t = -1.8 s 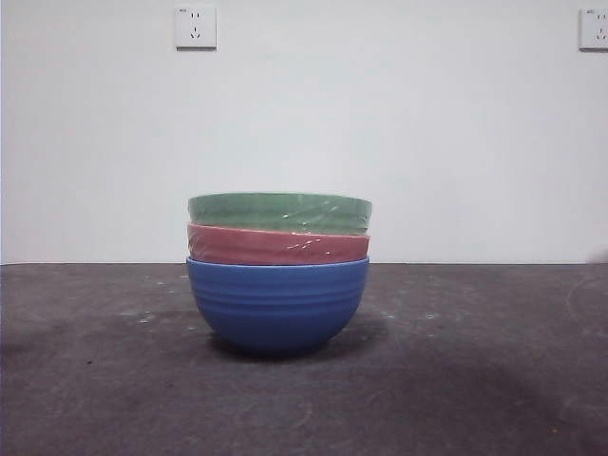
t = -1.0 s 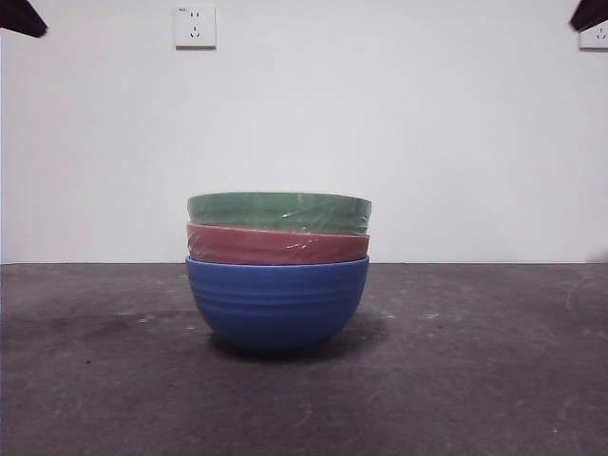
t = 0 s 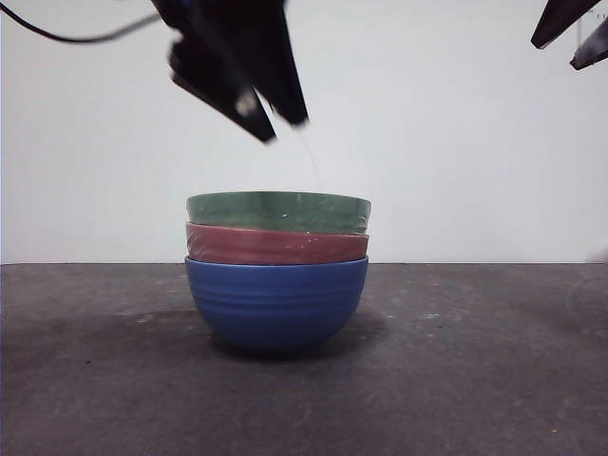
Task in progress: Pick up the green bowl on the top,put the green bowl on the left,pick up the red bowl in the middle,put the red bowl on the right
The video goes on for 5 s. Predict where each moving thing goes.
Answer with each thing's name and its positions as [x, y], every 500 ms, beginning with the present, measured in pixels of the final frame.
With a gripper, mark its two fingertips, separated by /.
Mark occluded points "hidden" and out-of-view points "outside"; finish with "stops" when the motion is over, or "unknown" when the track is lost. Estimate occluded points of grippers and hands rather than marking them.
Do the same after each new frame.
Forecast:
green bowl: [279, 242] [273, 238] [261, 183] [145, 84] [66, 226] [69, 321] stops
red bowl: [277, 274] [273, 274] [270, 274] [272, 274] [272, 274] [272, 274] [272, 274] [272, 274] [272, 274] [276, 215] [414, 126]
left gripper: [302, 123]/[270, 140] [298, 162]/[278, 167] [289, 137]/[278, 132] [172, 28]/[162, 23] [96, 180]/[86, 174] [117, 282]/[89, 279] [69, 149]/[41, 148] outside outside outside outside
right gripper: [536, 45]/[574, 66] [536, 45]/[574, 66] [536, 45]/[574, 66] [536, 45]/[574, 66] [536, 45]/[574, 66] [510, 27]/[546, 52] [380, 26]/[414, 58] [236, 140]/[272, 160] [204, 237]/[225, 235] [215, 175]/[229, 170] [358, 89]/[370, 84]

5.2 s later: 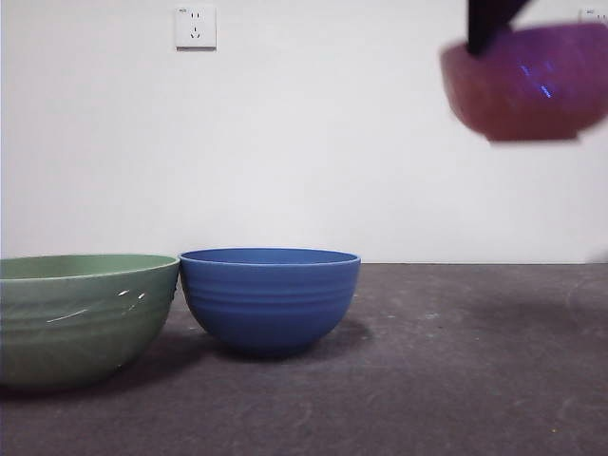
red bowl: [528, 82] [499, 290] [474, 307] [469, 311] stops
right gripper: [474, 53]/[486, 48] [419, 249]/[432, 242] [372, 182]/[415, 187] outside [598, 40]/[606, 57] [596, 50]/[606, 68] [597, 53]/[606, 70] [599, 58]/[606, 75] [600, 62]/[606, 79] [600, 62]/[606, 79] outside

